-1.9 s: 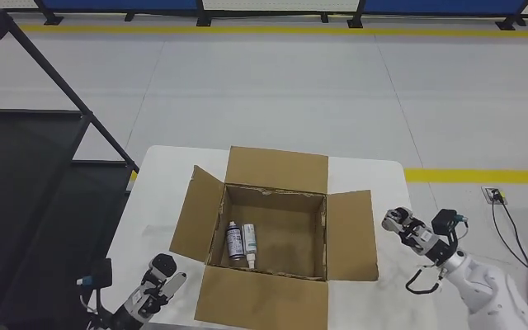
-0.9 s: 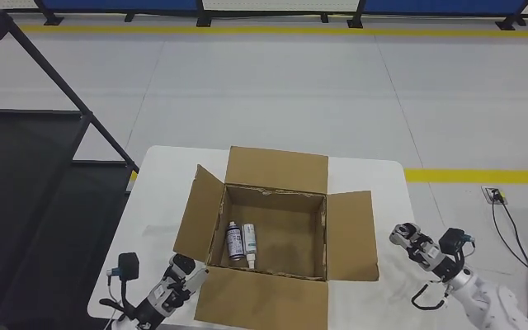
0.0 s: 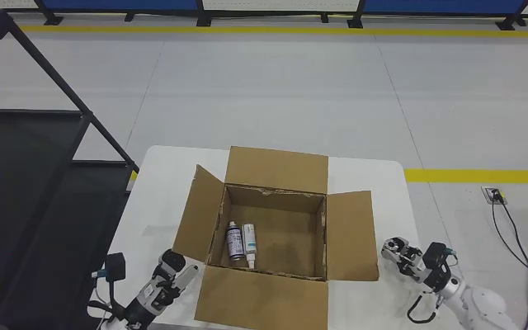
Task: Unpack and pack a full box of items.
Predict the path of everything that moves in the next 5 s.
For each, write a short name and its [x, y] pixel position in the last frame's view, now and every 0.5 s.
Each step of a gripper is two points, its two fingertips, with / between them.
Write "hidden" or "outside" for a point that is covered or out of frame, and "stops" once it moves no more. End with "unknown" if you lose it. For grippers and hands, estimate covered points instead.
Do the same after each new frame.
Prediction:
robot's left gripper: [176, 252]/[196, 269] [175, 252]/[194, 270] [171, 252]/[188, 270] [162, 251]/[178, 269] [126, 261]/[133, 277] [127, 274]/[128, 297] [133, 274]/[135, 296] [118, 272]/[121, 293] [109, 270]/[107, 293] [107, 274]/[104, 299] [107, 277]/[105, 303]
robot's right gripper: [385, 247]/[390, 241] [388, 250]/[396, 240] [382, 256]/[398, 238] [397, 248]/[424, 225] [397, 249]/[426, 205] [308, 269]/[340, 212] [305, 270]/[336, 214] [254, 244]/[282, 205] [230, 243]/[262, 211] [230, 244]/[263, 215] [231, 246]/[268, 224]

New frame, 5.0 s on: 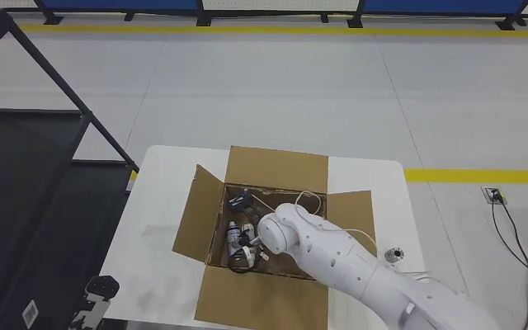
open cardboard box: [272, 234] [272, 234] [271, 232] [265, 229] [263, 228] [263, 228] [263, 228] [263, 225] [263, 223] stops
white spray bottle: [250, 245] [250, 245] [249, 239] [242, 234] [239, 233] [239, 234] [239, 235] [244, 230] [249, 224] [257, 222] [258, 224]
blue spray can: [235, 242] [234, 242] [234, 232] [228, 227] [226, 226] [226, 226] [226, 226] [227, 222] [227, 218] [229, 214] [231, 214]
robot's left gripper: [107, 277]/[105, 303] [109, 277]/[108, 304] [111, 277]/[110, 303] [115, 275]/[115, 302] [118, 274]/[119, 300] [120, 274]/[123, 298] [121, 271]/[126, 294] [120, 271]/[124, 293] [119, 271]/[122, 294] [122, 271]/[126, 296] [124, 272]/[130, 298]
robot's right gripper: [231, 246]/[268, 224] [231, 246]/[265, 227] [231, 238]/[258, 225] [238, 216]/[238, 216] [242, 228]/[252, 223] [230, 233]/[247, 224] [229, 234]/[249, 224] [232, 237]/[250, 227] [237, 227]/[250, 221] [251, 219]/[263, 215] [255, 228]/[267, 223]

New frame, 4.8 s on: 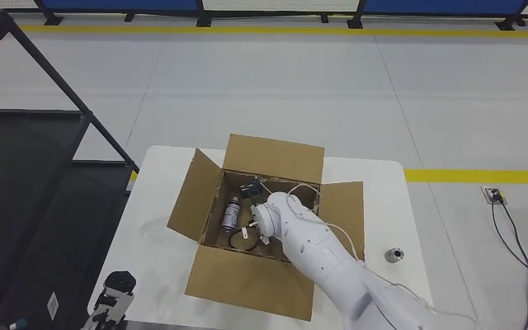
white spray bottle: [259, 224] [257, 224] [262, 216] [327, 219] [405, 257] [367, 257] [367, 257] hidden hidden hidden hidden
robot's left gripper: [124, 272]/[129, 297] [123, 273]/[128, 298] [127, 271]/[133, 296] [136, 271]/[142, 297] [162, 266]/[174, 295] [163, 266]/[175, 295] [161, 266]/[172, 293] [161, 266]/[172, 295] [158, 268]/[168, 299] [114, 267]/[115, 293] [100, 267]/[97, 293]
robot's right gripper: [254, 224]/[266, 219] [254, 226]/[266, 222] [249, 219]/[262, 214] [305, 209]/[319, 205] [397, 252]/[409, 254] [357, 254]/[367, 258] [360, 255]/[372, 260] [353, 251]/[380, 261] [367, 223]/[403, 241] [330, 189]/[375, 188] [241, 195]/[285, 180]

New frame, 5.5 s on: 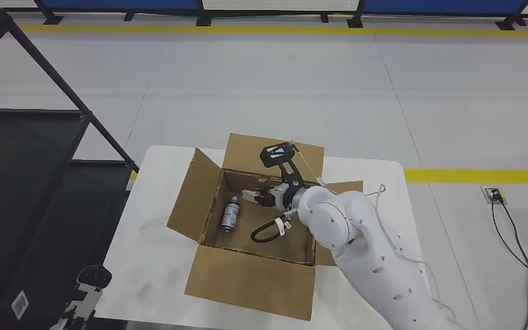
robot's left gripper: [100, 267]/[97, 293] [93, 258]/[90, 284] [76, 263]/[68, 293] [74, 271]/[66, 302] [73, 275]/[65, 307] [76, 277]/[70, 311] [80, 276]/[77, 310] [75, 276]/[71, 308] [70, 277]/[64, 308] [71, 264]/[76, 289] [98, 237]/[135, 258]
robot's right gripper: [241, 195]/[286, 179] [225, 213]/[267, 192] [220, 235]/[258, 209] [222, 237]/[259, 210] [220, 232]/[258, 208] [216, 224]/[255, 204] [222, 230]/[260, 208] [224, 227]/[262, 206] [225, 226]/[264, 207] [230, 219]/[270, 204] [222, 219]/[259, 201]

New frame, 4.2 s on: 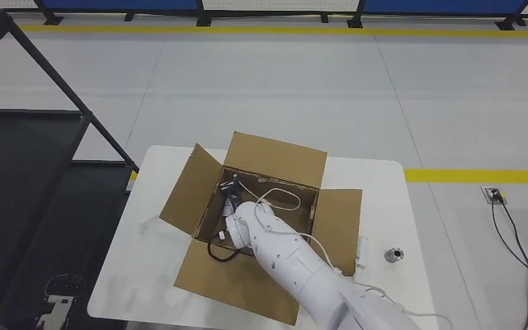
robot's left gripper: [69, 275]/[64, 305] [81, 249]/[101, 275] [98, 237]/[135, 258] [136, 211]/[176, 223] [167, 205]/[179, 208] [169, 214]/[169, 214] [166, 224]/[166, 224] stops
robot's right gripper: [228, 221]/[268, 204] [226, 218]/[265, 202] [222, 219]/[260, 201] [225, 220]/[262, 203] [230, 223]/[267, 206] [226, 231]/[261, 208] [221, 233]/[255, 208] [223, 227]/[260, 207] [229, 225]/[268, 207] [231, 229]/[272, 209] [220, 231]/[258, 208]

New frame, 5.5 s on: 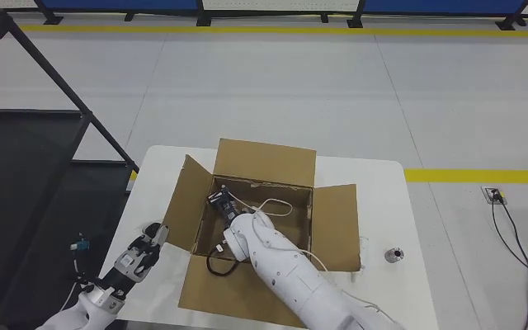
open cardboard box: [256, 226] [253, 226] [251, 226] [246, 226] [241, 227] [237, 228] stops
white spray bottle: [360, 257] [360, 257] [360, 257] [360, 257] [360, 257] [360, 257] [360, 257] [360, 257] [359, 257] [356, 257] [343, 254]
blue spray can: [231, 213] [229, 212] [227, 211] [231, 212] [236, 212] [243, 216] [294, 220] [354, 257] [371, 269] stops
robot's left gripper: [166, 224]/[167, 224] [164, 225]/[165, 225] [155, 220]/[155, 221] [149, 220]/[150, 220] [143, 218]/[143, 218] [131, 218]/[149, 221] [123, 222]/[153, 227] stops
robot's right gripper: [227, 226]/[248, 213] [230, 226]/[245, 217] [228, 222]/[239, 216] [225, 219]/[237, 214] [233, 228]/[246, 222] [240, 233]/[255, 228] [268, 232]/[283, 228] [373, 274]/[386, 279] [364, 279]/[377, 284] [364, 275]/[378, 280] [362, 274]/[384, 284]

